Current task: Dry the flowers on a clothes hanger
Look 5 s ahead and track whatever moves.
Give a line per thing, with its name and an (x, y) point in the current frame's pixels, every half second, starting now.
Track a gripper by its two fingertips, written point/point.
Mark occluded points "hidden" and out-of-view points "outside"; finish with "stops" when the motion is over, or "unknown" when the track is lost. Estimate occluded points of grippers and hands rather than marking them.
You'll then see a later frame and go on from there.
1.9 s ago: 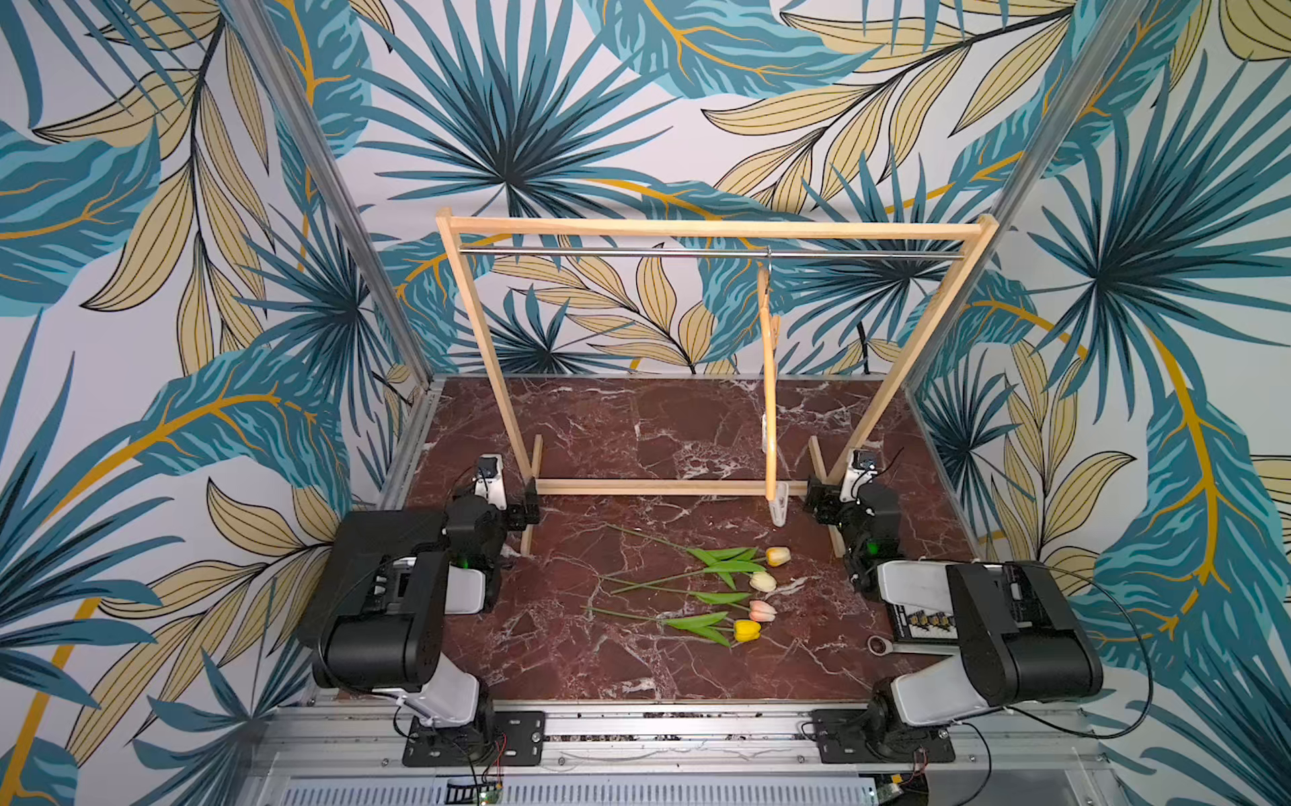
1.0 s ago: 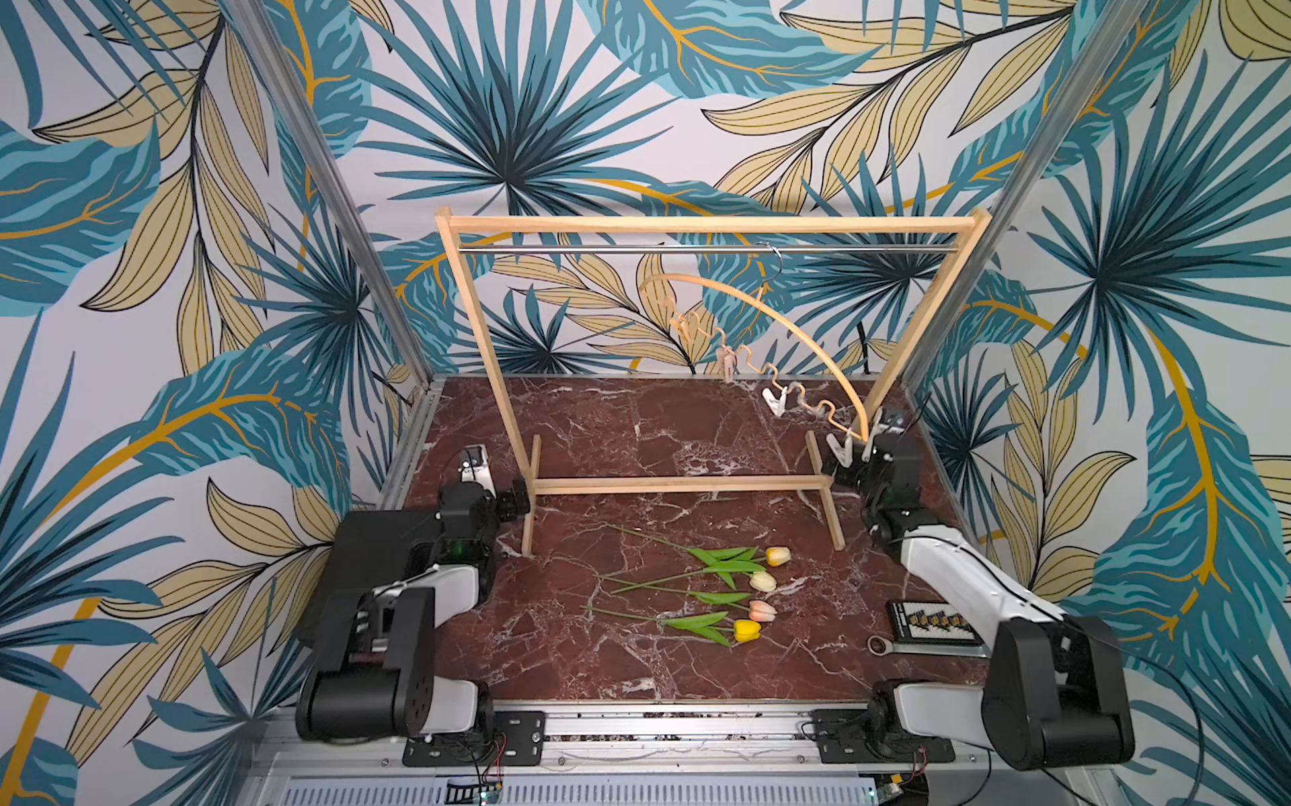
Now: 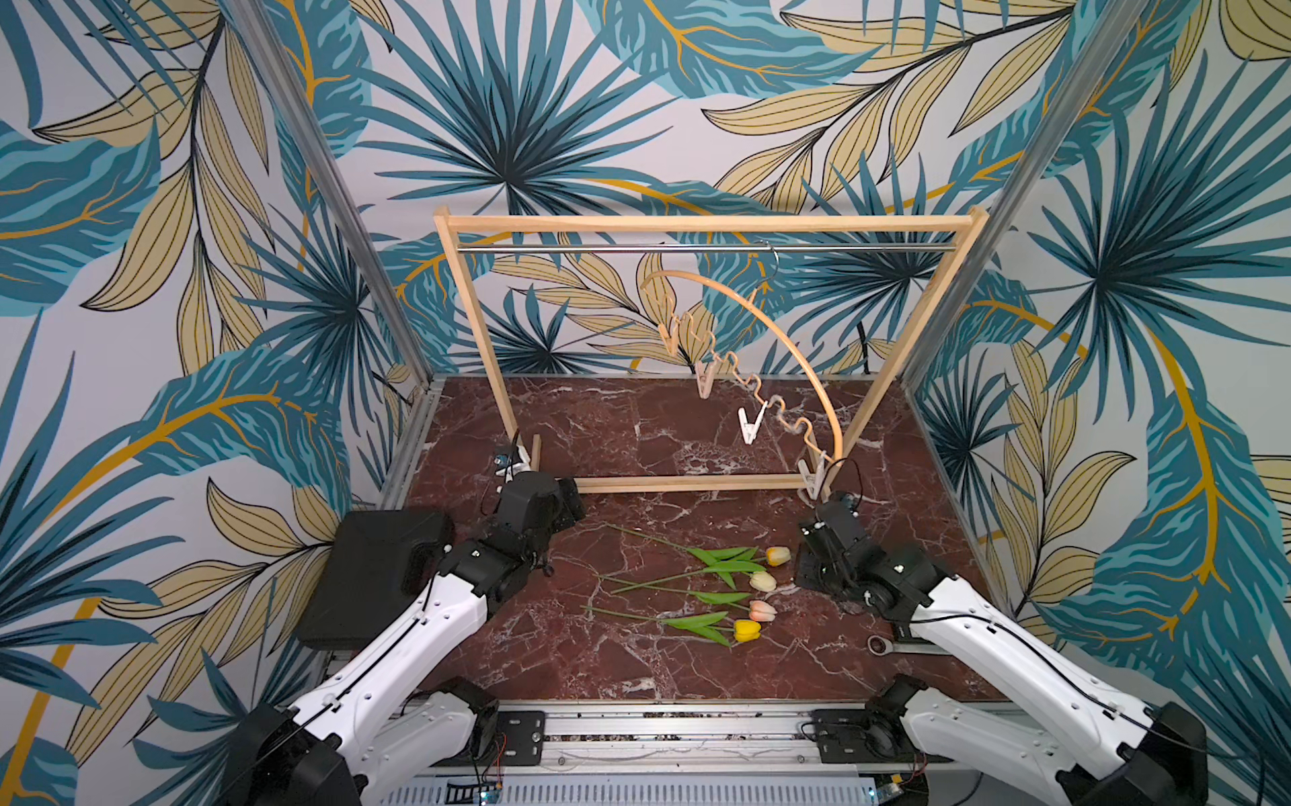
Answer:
peach clip hanger: (762, 369) (761, 362) (738, 371) (762, 363) (785, 363) (746, 368) (749, 372) (729, 347) (735, 358) (724, 354) (723, 349)
yellow tulip: (698, 627) (698, 627) (698, 627) (698, 627) (688, 653) (649, 600) (635, 593) (644, 594) stops
robot's left gripper: (533, 501)/(573, 484) (520, 513)/(554, 491) (517, 536)/(546, 513) (515, 539)/(542, 518) (513, 539)/(538, 519) (547, 520)/(567, 502) (577, 506)/(585, 499) (592, 495)/(593, 495) (615, 486)/(616, 485) (626, 483)/(626, 483) (627, 483)/(627, 483)
robot's right gripper: (801, 561)/(815, 564) (661, 595)/(690, 577) (637, 620)/(649, 609) (640, 619)/(645, 614) (639, 618)/(639, 618) (601, 555)/(601, 555) (598, 535)/(598, 535) (600, 536)/(616, 526) (616, 545)/(631, 538) (622, 540)/(632, 536) (629, 532)/(631, 531)

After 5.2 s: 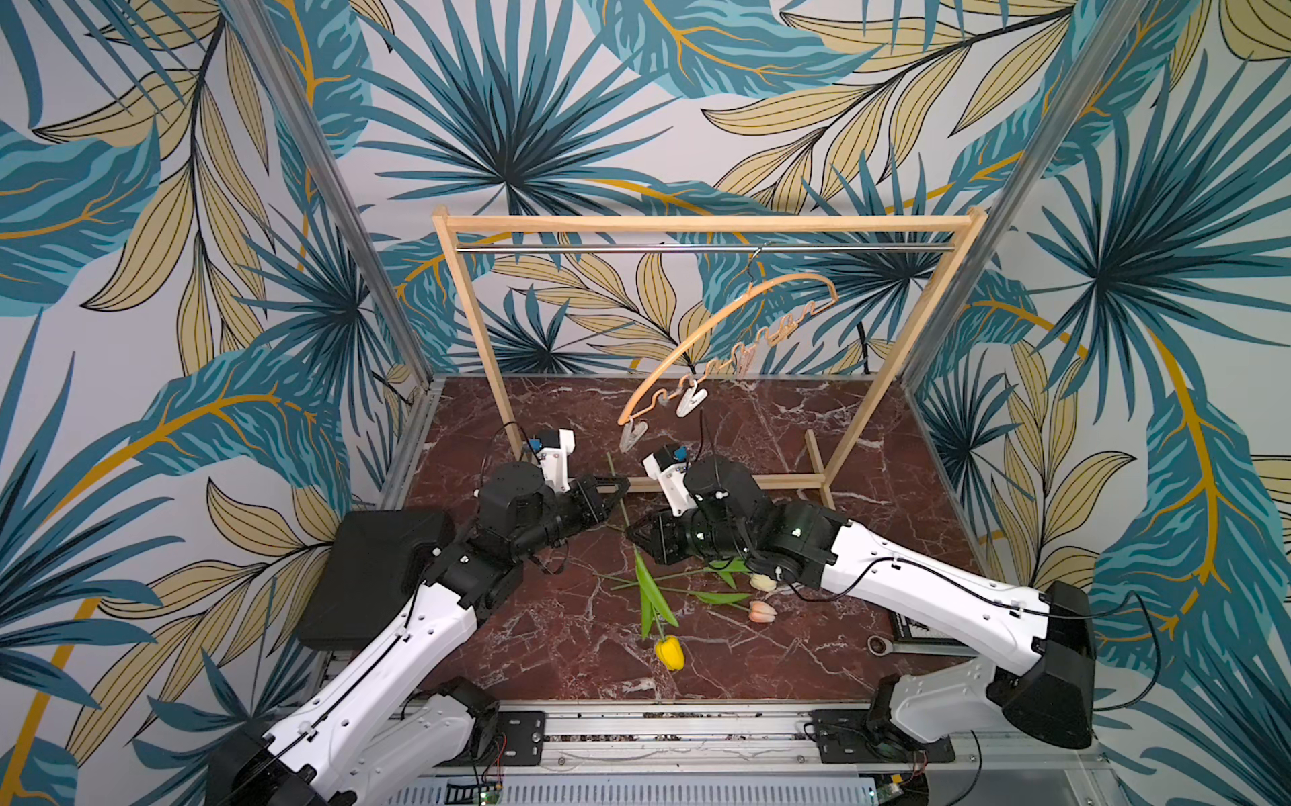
peach clip hanger: (722, 347) (735, 354) (733, 352) (738, 362) (733, 365) (734, 367) (750, 379) stops
yellow tulip: (652, 596) (657, 594) (694, 603) (766, 594) (804, 537) (801, 474) (781, 443) (767, 425) (757, 428) stops
robot's left gripper: (627, 483)/(627, 483) (626, 483)/(627, 483) (591, 495)/(608, 483) (569, 481)/(587, 467) (587, 443)/(608, 430) (629, 413)/(651, 404) (653, 393)/(673, 387) (666, 365)/(687, 364) (671, 351)/(693, 352) (673, 353)/(695, 357) (677, 341)/(702, 348)
robot's right gripper: (626, 533)/(633, 530) (628, 532)/(629, 532) (658, 550)/(659, 549) (762, 543)/(763, 543) (808, 466)/(808, 467) (807, 410)/(808, 410) (781, 386)/(781, 386) (759, 370)/(759, 370) (746, 368)/(747, 368) (732, 377)/(733, 377) (728, 385)/(728, 385)

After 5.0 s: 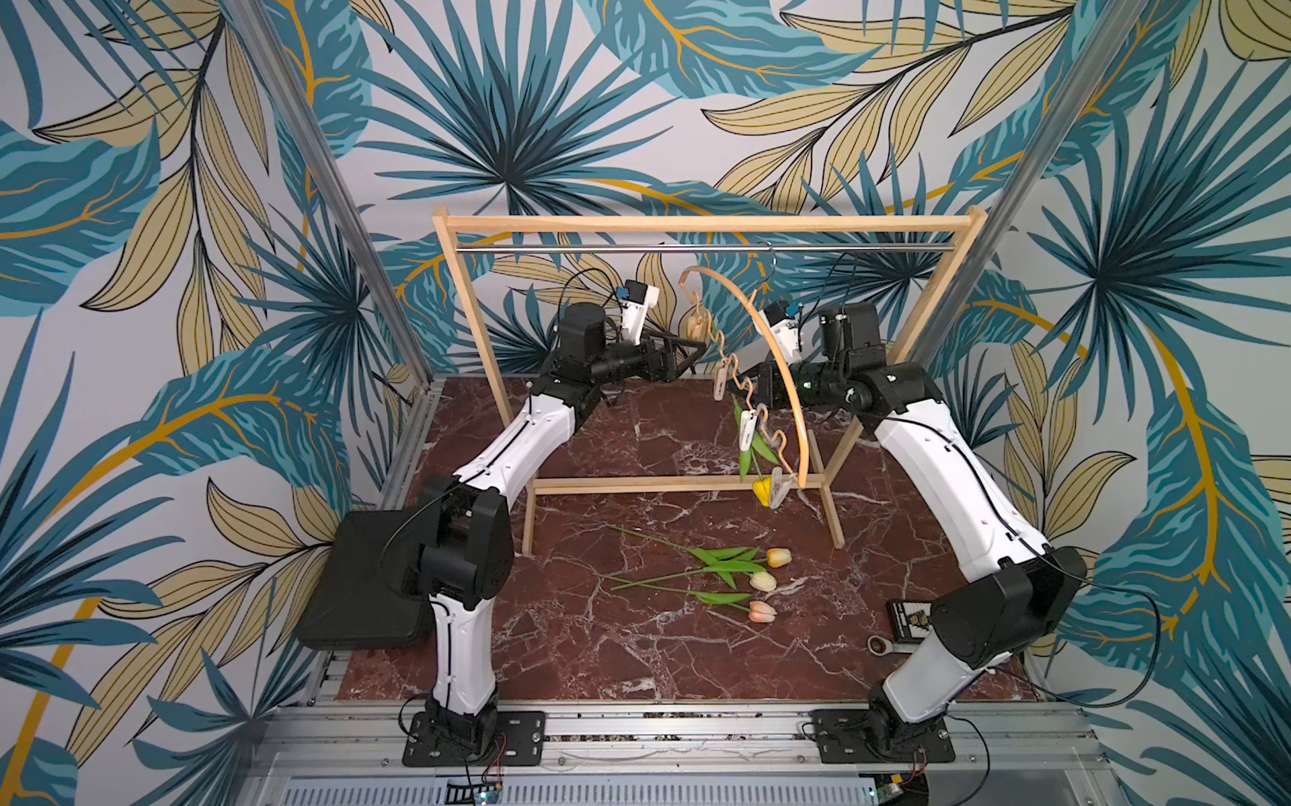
yellow tulip: (752, 435) (750, 441) (752, 443) (750, 445) (750, 447) (750, 447) (748, 448) (750, 453) (739, 462) (706, 451) (688, 428)
robot's right gripper: (728, 385)/(728, 385) (725, 391)/(726, 391) (724, 394)/(724, 394) (722, 395)/(723, 395) (722, 396)/(722, 396) (721, 397)/(721, 397) (720, 398)/(721, 397) (720, 400)/(720, 400) (728, 410)/(728, 410) (699, 397)/(699, 397) (693, 378)/(694, 378)

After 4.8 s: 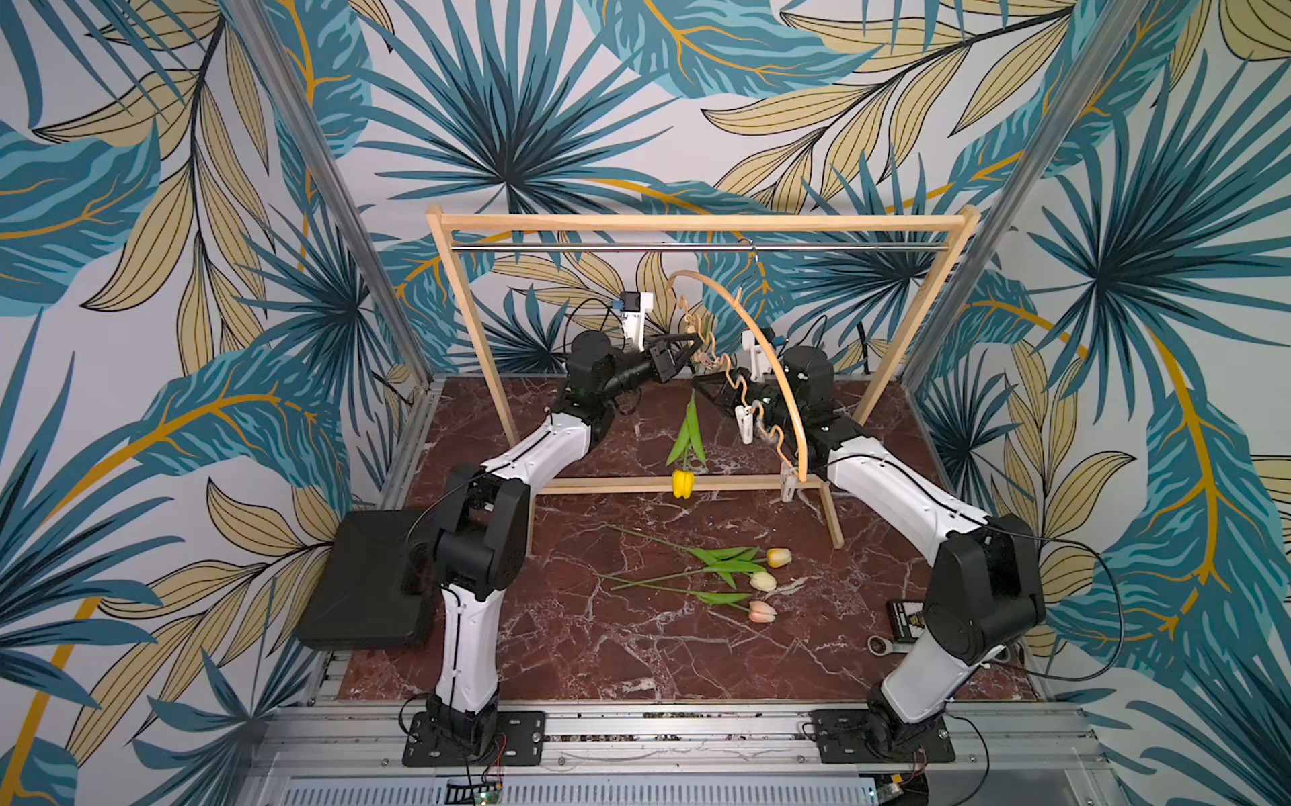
peach clip hanger: (750, 375) (750, 375) (750, 375) (750, 375) (750, 375) (750, 375) (752, 375) (741, 375) (729, 381) (716, 380) (704, 377)
yellow tulip: (688, 429) (688, 427) (688, 425) (688, 424) (688, 424) (688, 423) (677, 381) (696, 398) (710, 391) (722, 403) (734, 423)
robot's left gripper: (694, 338)/(699, 339) (694, 337)/(698, 337) (692, 339)/(697, 339) (693, 338)/(697, 338) (695, 342)/(698, 342) (690, 351)/(702, 348) (654, 371)/(676, 366) (610, 403)/(647, 399) (595, 471)/(622, 459) (613, 548)/(638, 526) (665, 579)/(675, 561)
robot's right gripper: (694, 380)/(694, 380) (692, 377)/(692, 377) (691, 376)/(691, 376) (691, 374)/(691, 374) (692, 372)/(692, 373) (691, 372)/(691, 372) (690, 380)/(698, 384) (721, 462)/(737, 469) (735, 545)/(754, 548) (734, 559)/(750, 560) (750, 576)/(760, 575)

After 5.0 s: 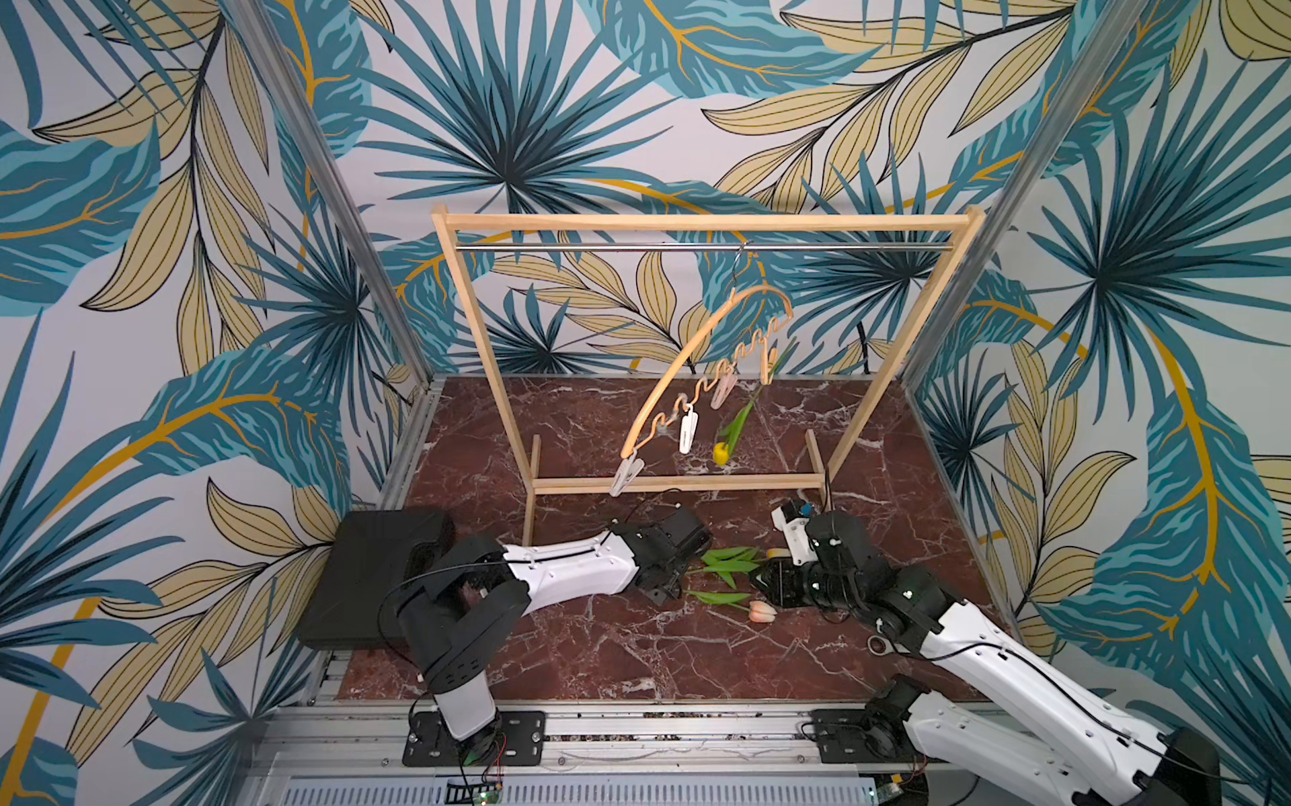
yellow tulip: (734, 423) (738, 417) (743, 411) (746, 408) stops
pale orange tulip: (722, 554) (727, 562) (732, 569) (721, 582) (700, 599) (678, 615) (677, 618) (681, 617) (706, 613) (746, 567) (750, 490)
pink tulip: (716, 598) (711, 609) (706, 619) stops
robot's left gripper: (665, 579)/(675, 561) (671, 567)/(675, 556) (681, 553)/(681, 553) (670, 514)/(670, 513) (649, 541)/(649, 541) (664, 544)/(664, 543) (667, 542)/(667, 542) (666, 542)/(668, 540) (598, 531)/(626, 518) (547, 486)/(584, 470) (568, 447)/(601, 437)
robot's right gripper: (750, 576)/(760, 575) (761, 576)/(768, 576) (768, 575)/(775, 574) (765, 552)/(772, 551) (704, 555)/(712, 554) (665, 567)/(671, 567) (665, 562)/(670, 562) (665, 558)/(665, 558) (689, 557)/(690, 557) (754, 522)/(755, 522) (755, 434)/(756, 434)

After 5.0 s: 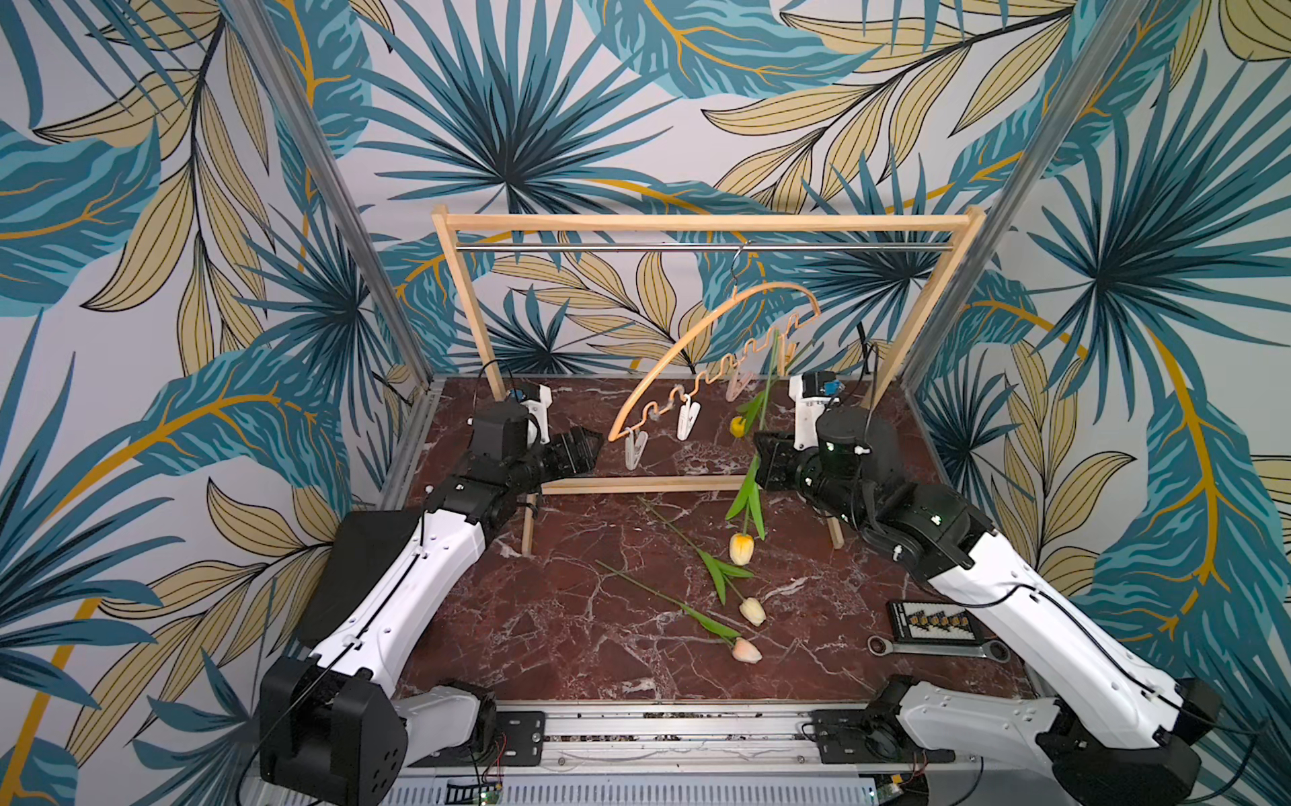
peach clip hanger: (714, 361) (712, 361) (716, 369) (720, 377) (725, 378) (729, 378) (731, 378) (729, 374) (727, 371) (733, 368) (740, 365)
yellow tulip: (752, 405) (750, 399) (737, 399) (724, 399) (704, 400) (684, 401) (670, 399) stops
pale orange tulip: (750, 490) (752, 461) (746, 459) (740, 457) (736, 461) (731, 465) (728, 469) (726, 472) (724, 475) (703, 464) (682, 453)
robot's left gripper: (568, 447)/(601, 437) (591, 416)/(621, 407) (626, 388)/(654, 386) (652, 389)/(678, 392) (670, 383)/(694, 389) (682, 374)/(703, 383) (695, 373)/(706, 378) (696, 373)/(707, 377) (702, 368)/(707, 370) (715, 370)/(720, 372) (711, 364)/(717, 364)
robot's right gripper: (755, 434)/(756, 434) (759, 408)/(759, 408) (746, 405)/(747, 405) (736, 403)/(737, 403) (724, 406)/(724, 406) (715, 409)/(716, 408) (711, 417)/(712, 417) (711, 418)/(711, 418) (711, 420)/(711, 420) (715, 427)/(716, 427) (697, 402)/(698, 402)

